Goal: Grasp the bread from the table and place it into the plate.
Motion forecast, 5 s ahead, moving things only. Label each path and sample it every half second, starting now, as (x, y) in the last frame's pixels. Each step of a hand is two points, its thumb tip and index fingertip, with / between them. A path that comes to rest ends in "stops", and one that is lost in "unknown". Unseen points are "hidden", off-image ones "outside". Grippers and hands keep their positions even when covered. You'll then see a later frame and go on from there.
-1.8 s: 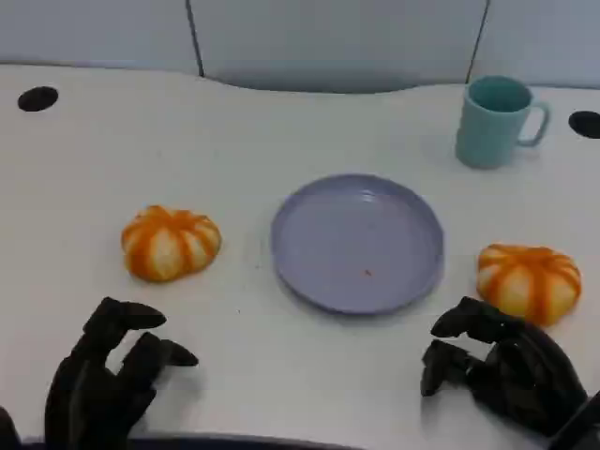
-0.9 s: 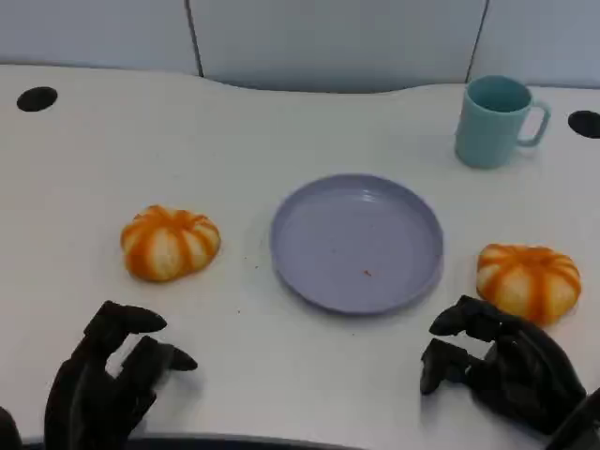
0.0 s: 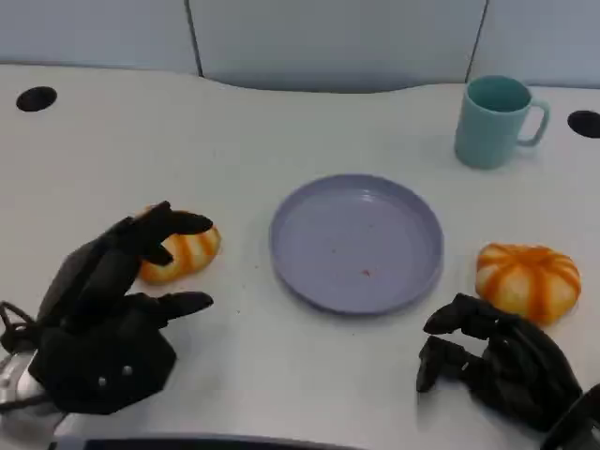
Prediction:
orange striped bread roll: (171, 244) (171, 244) (171, 244) (171, 244) (171, 244) (172, 246) (177, 256) (178, 263) (180, 243) (216, 202) (289, 190)
left robot hand: (211, 300)/(211, 224) (186, 296)/(179, 223) (173, 284)/(155, 216) (180, 284)/(168, 217) (187, 284)/(180, 219) (187, 300)/(174, 230) (185, 295)/(184, 235) (180, 293)/(187, 240) (176, 276)/(186, 224) (207, 240)/(220, 190) (272, 229)/(292, 180)
right robot hand: (422, 389)/(426, 329) (422, 389)/(426, 329) (422, 389)/(426, 328) (421, 390)/(424, 330) (420, 391)/(423, 331) (423, 397)/(427, 336) (422, 403)/(428, 341) (422, 407)/(429, 345) (421, 404)/(429, 343) (420, 400)/(426, 339) (418, 401)/(422, 339)

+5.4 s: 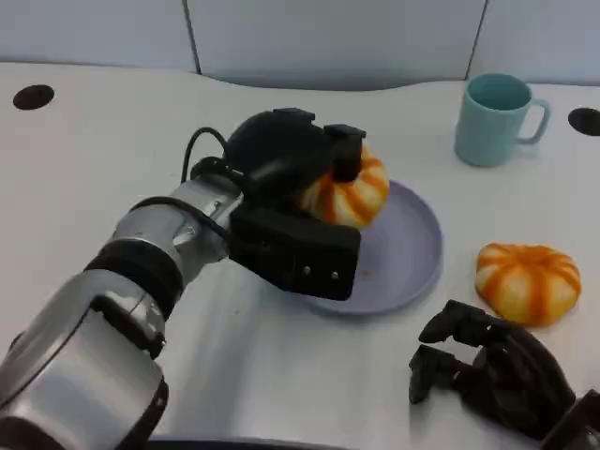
orange striped bread roll: (340, 187) (345, 208) (342, 237) (333, 252) stops
left robot hand: (321, 224)/(346, 177) (325, 243)/(352, 198) (325, 266)/(356, 219) (320, 266)/(361, 196) (307, 240)/(333, 171) (293, 215)/(306, 146) (275, 241)/(266, 182) (252, 296)/(230, 232) (232, 343)/(208, 277) (218, 372)/(194, 305) (216, 379)/(191, 312)

